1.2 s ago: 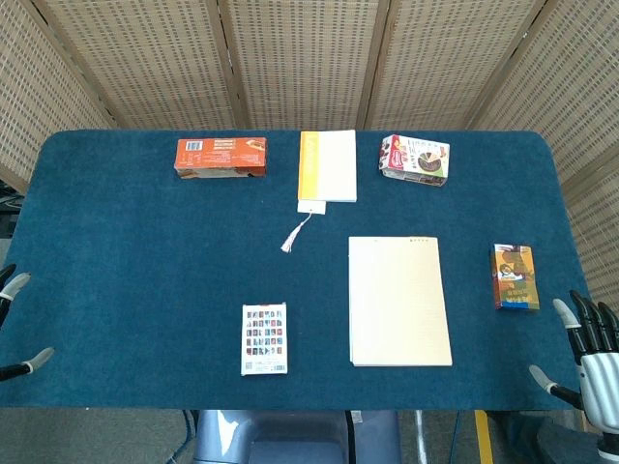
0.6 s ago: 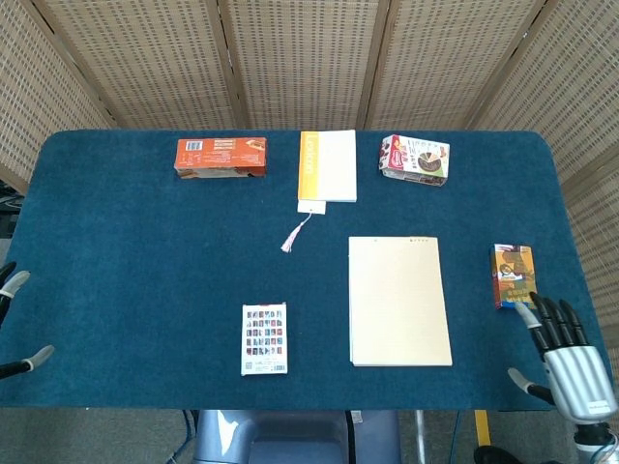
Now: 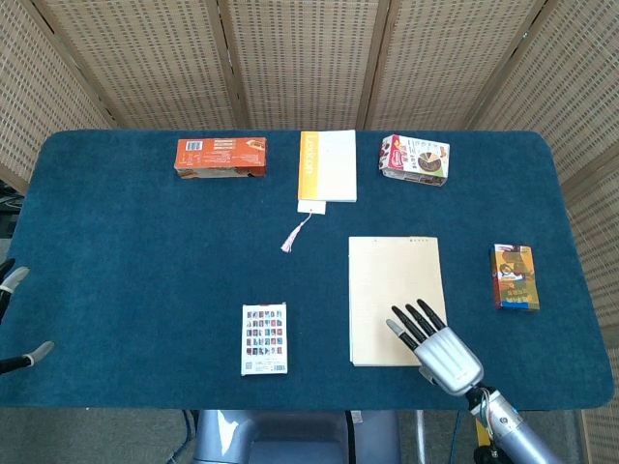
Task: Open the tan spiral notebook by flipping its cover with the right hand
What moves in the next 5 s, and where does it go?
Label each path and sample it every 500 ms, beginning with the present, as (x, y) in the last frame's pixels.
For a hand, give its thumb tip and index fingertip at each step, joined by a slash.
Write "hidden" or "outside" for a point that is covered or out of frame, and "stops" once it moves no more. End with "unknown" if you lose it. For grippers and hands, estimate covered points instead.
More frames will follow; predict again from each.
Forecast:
tan spiral notebook: (399, 301) (399, 301) (399, 301) (398, 300) (395, 291) (390, 281) (387, 270) (387, 261) stops
right robot hand: (421, 368)/(388, 321) (414, 362)/(380, 319) (408, 359)/(377, 324) (406, 356)/(378, 323) (404, 350)/(381, 317) (400, 342)/(377, 310) (395, 327)/(372, 295) (398, 305)/(378, 271) (396, 291)/(378, 256) (393, 286)/(381, 260) (392, 284)/(384, 264)

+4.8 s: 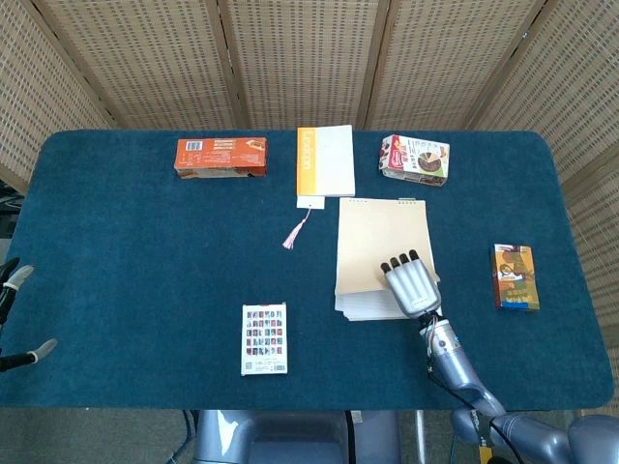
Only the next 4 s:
tan spiral notebook: (386, 259) (383, 260) (377, 289) (371, 334) (372, 359) (373, 348) (370, 322) (357, 302) (354, 299)
left robot hand: (55, 340)/(33, 267) (56, 341)/(34, 268) (59, 342)/(37, 269) (62, 343)/(42, 270) (63, 343)/(42, 270) (63, 340)/(42, 266) (61, 331)/(39, 259) (60, 324)/(36, 253) (65, 330)/(44, 258)
right robot hand: (392, 285)/(383, 265) (392, 281)/(385, 263) (398, 309)/(388, 295) (399, 354)/(389, 344) (400, 369)/(390, 363) (405, 298)/(395, 285) (394, 225)/(385, 211) (387, 199)/(371, 146) (445, 216)/(444, 149)

